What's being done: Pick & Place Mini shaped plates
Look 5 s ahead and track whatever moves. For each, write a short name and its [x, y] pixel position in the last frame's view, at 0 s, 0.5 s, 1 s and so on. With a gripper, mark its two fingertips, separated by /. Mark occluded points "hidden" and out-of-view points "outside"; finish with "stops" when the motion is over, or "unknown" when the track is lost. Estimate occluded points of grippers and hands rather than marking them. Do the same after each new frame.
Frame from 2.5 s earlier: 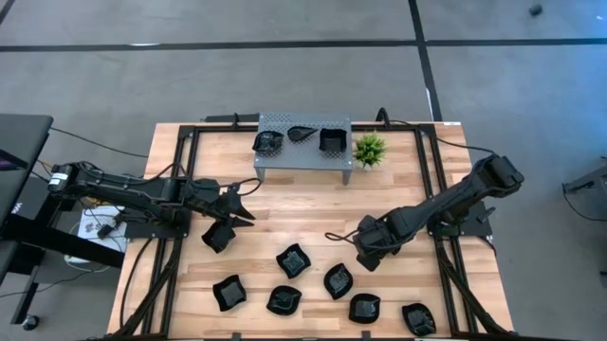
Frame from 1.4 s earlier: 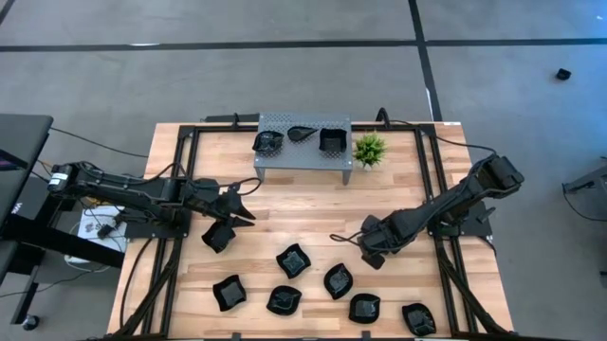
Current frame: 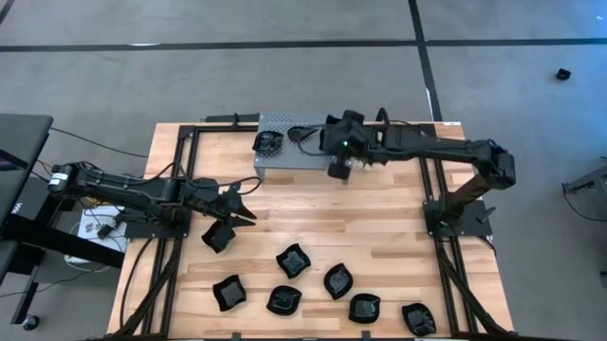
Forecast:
black square dish: [293, 260] [293, 260] [293, 260] [293, 260] [293, 260] [293, 260] [293, 256] [301, 233] [321, 187] [337, 140] hidden
robot's right gripper: [329, 142]/[329, 141] [330, 140]/[332, 135] [317, 179]/[318, 172] [319, 245]/[320, 239] [302, 267]/[302, 260] [302, 274]/[300, 267] [302, 265]/[300, 260] [298, 263]/[298, 263] [323, 204]/[323, 204] [344, 144]/[344, 144] [335, 141]/[335, 141]

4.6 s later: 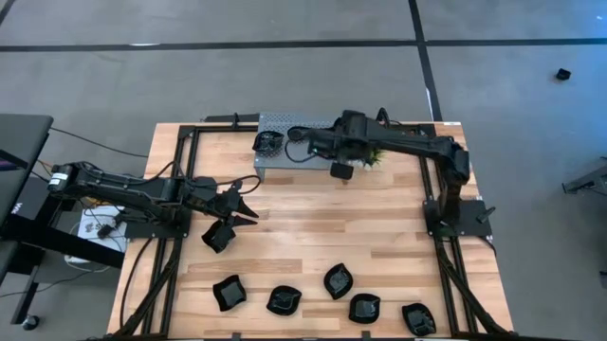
black square dish: [219, 237] [219, 237] [219, 237] [219, 237] [219, 237] [219, 237] [219, 237] [219, 237] [222, 236] [241, 234] [260, 225]
robot's left gripper: [258, 218]/[257, 223] [258, 218]/[257, 223] [258, 217]/[257, 223] [259, 220]/[258, 224] [265, 224]/[265, 229] [244, 234]/[245, 240] [223, 241]/[226, 247] [221, 244]/[224, 250] [224, 246]/[227, 251] [239, 249]/[239, 249] [260, 225]/[260, 225]
robot's right gripper: [344, 144]/[344, 144] [335, 141]/[335, 141] [332, 152]/[334, 147] [342, 185]/[342, 180] [330, 184]/[331, 179] [328, 179]/[329, 173] [308, 185]/[311, 169] [301, 187]/[304, 171] [302, 187]/[305, 171] [301, 197]/[301, 181] [284, 219]/[281, 207]

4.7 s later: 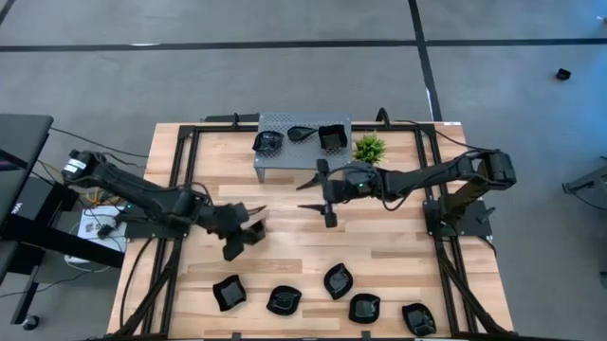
black square dish: [251, 232] [266, 221] [269, 221] [271, 219] [274, 213] [288, 201] [303, 180] [319, 156] [331, 137] stops
robot's left gripper: [250, 240]/[250, 240] [260, 228]/[260, 228] [259, 231]/[259, 231] [262, 229]/[262, 229] [272, 221]/[270, 227] [275, 213]/[274, 219] [275, 214]/[274, 220] [276, 214]/[275, 220] [276, 213]/[276, 219] [276, 217]/[275, 223] [236, 254]/[236, 258]
robot's right gripper: [298, 207]/[296, 192] [280, 222]/[276, 211] [280, 227]/[276, 220] [281, 227]/[281, 226] [280, 222]/[280, 222] [292, 218]/[292, 218] [325, 167]/[325, 166] [331, 150]/[331, 149] [334, 144]/[334, 141] [326, 173]/[327, 169] [337, 212]/[337, 207]

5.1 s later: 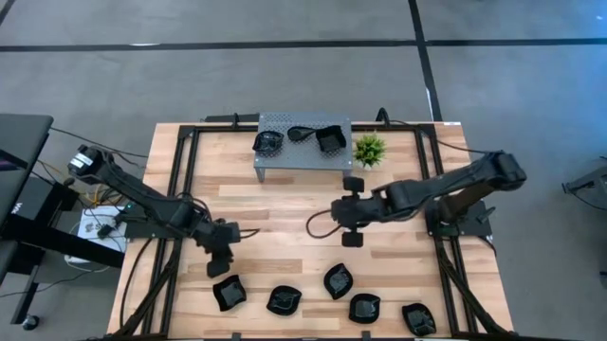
black square dish: [230, 293] [230, 293] [230, 293] [230, 293] [232, 297] [234, 300] [234, 300] [230, 295] [233, 285] [247, 263] [263, 241]
robot's left gripper: [232, 256]/[232, 261] [219, 269]/[220, 274] [218, 275]/[219, 280] [220, 278]/[220, 283] [221, 280]/[222, 284] [220, 283]/[221, 285] [228, 282]/[229, 288] [226, 278]/[227, 283] [235, 273]/[235, 273] [249, 250]/[249, 251] [264, 231]/[264, 231]
robot's right gripper: [334, 214]/[335, 210] [316, 213]/[316, 208] [307, 206]/[308, 202] [302, 216]/[302, 212] [302, 216]/[301, 212] [302, 216]/[301, 212] [302, 216]/[301, 212] [302, 216]/[301, 212] [290, 220]/[288, 216] [286, 246]/[281, 238] [279, 255]/[274, 248]

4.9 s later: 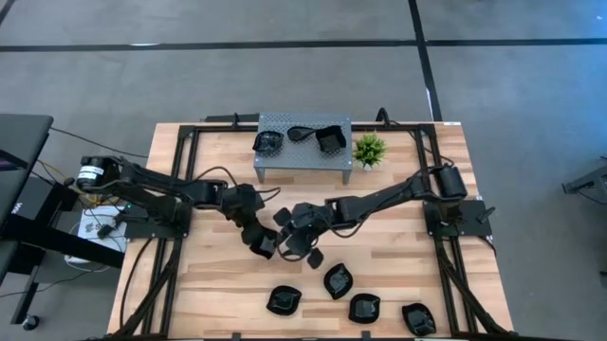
black square dish: [262, 241] [267, 243] [267, 242] [272, 236] [287, 230] [313, 206] [328, 165] [332, 143] [330, 137] stops
robot's left gripper: [263, 232]/[264, 232] [266, 233]/[266, 234] [268, 232]/[269, 232] [269, 228]/[270, 230] [271, 225]/[273, 229] [278, 222]/[278, 227] [283, 220]/[282, 224] [283, 220]/[282, 225] [283, 220]/[283, 225] [283, 222]/[282, 226] [268, 267]/[265, 272]
robot's right gripper: [280, 255]/[275, 248] [277, 255]/[272, 248] [276, 250]/[274, 248] [275, 248]/[275, 247] [284, 248]/[284, 248] [310, 217]/[310, 217] [320, 176]/[320, 176] [326, 148]/[326, 147] [325, 148]/[325, 143] [325, 177]/[325, 170] [336, 224]/[335, 217]

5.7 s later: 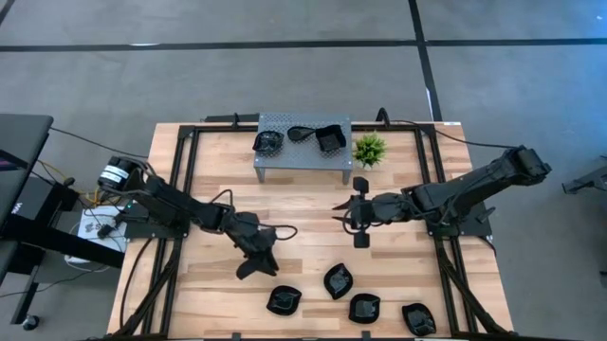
black leaf-shaped dish: [284, 300] [284, 300] [284, 300] [284, 300] [283, 300] [280, 300] [278, 279] [269, 210] [265, 159] [267, 136] [267, 142]
robot's left gripper: [277, 272]/[275, 276] [270, 288]/[267, 293] [272, 286]/[270, 293] [275, 286]/[274, 292] [275, 285]/[275, 291] [276, 285]/[276, 289] [280, 281]/[280, 281] [263, 191]/[263, 191] [259, 136]/[259, 136] [256, 128]/[256, 128] [258, 131]/[260, 133]
robot's right gripper: [332, 218]/[332, 211] [319, 220]/[320, 213] [310, 233]/[310, 226] [313, 251]/[313, 244] [313, 250]/[313, 243] [312, 249]/[312, 242] [312, 249]/[312, 242] [310, 240]/[310, 233] [308, 230]/[308, 224] [310, 240]/[310, 233] [310, 242]/[310, 235]

